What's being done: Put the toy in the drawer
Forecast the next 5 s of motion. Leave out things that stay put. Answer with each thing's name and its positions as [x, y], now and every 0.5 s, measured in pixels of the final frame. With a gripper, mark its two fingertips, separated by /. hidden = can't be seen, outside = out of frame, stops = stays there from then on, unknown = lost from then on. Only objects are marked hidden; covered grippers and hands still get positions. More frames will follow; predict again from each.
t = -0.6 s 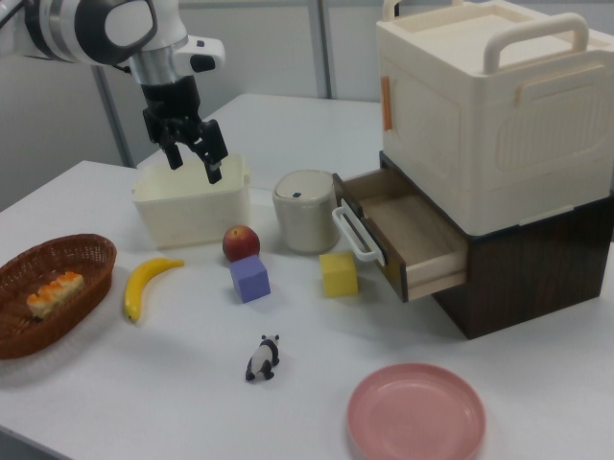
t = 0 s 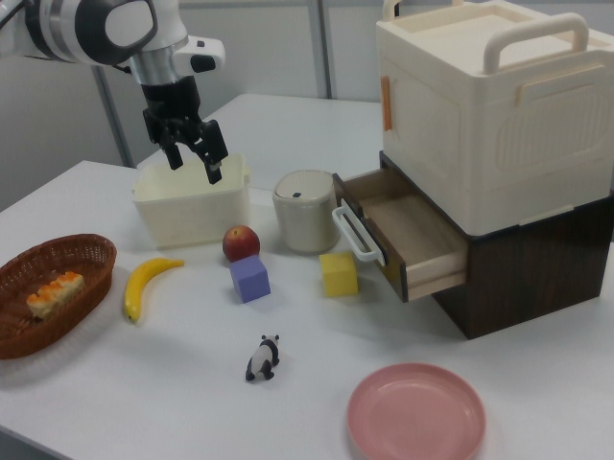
gripper: [215, 181]/[179, 169] [215, 181]/[179, 169] [214, 180]/[177, 168] [216, 188]/[178, 177] [250, 234]/[211, 225] [256, 282]/[217, 274] [274, 319]/[233, 312] [281, 343]/[241, 337] [286, 354]/[244, 350] [284, 363]/[248, 359] [276, 366]/[258, 364]

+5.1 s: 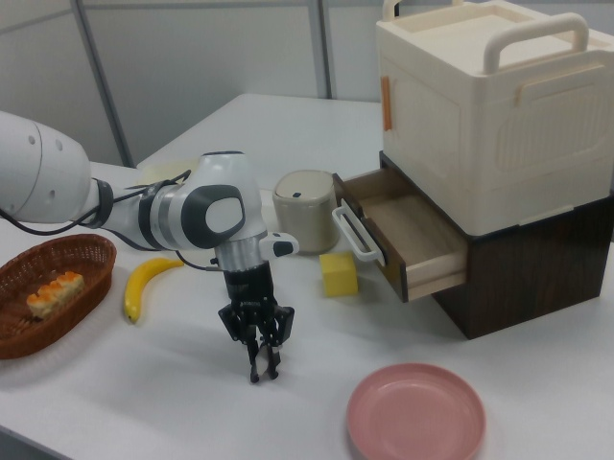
panda toy: [264, 358] [268, 344] [272, 286] [278, 202] [319, 199] [359, 197] [376, 205] [389, 215] [408, 231] [432, 253] [429, 251]
gripper: [276, 366]/[258, 364] [279, 358]/[261, 357] [279, 284]/[262, 285] [289, 206]/[272, 205] [333, 200]/[317, 194] [372, 203]/[357, 196] [395, 199]/[380, 190] [410, 230]/[395, 221] [411, 230]/[393, 220] [412, 230]/[381, 212] [324, 178]/[291, 163]

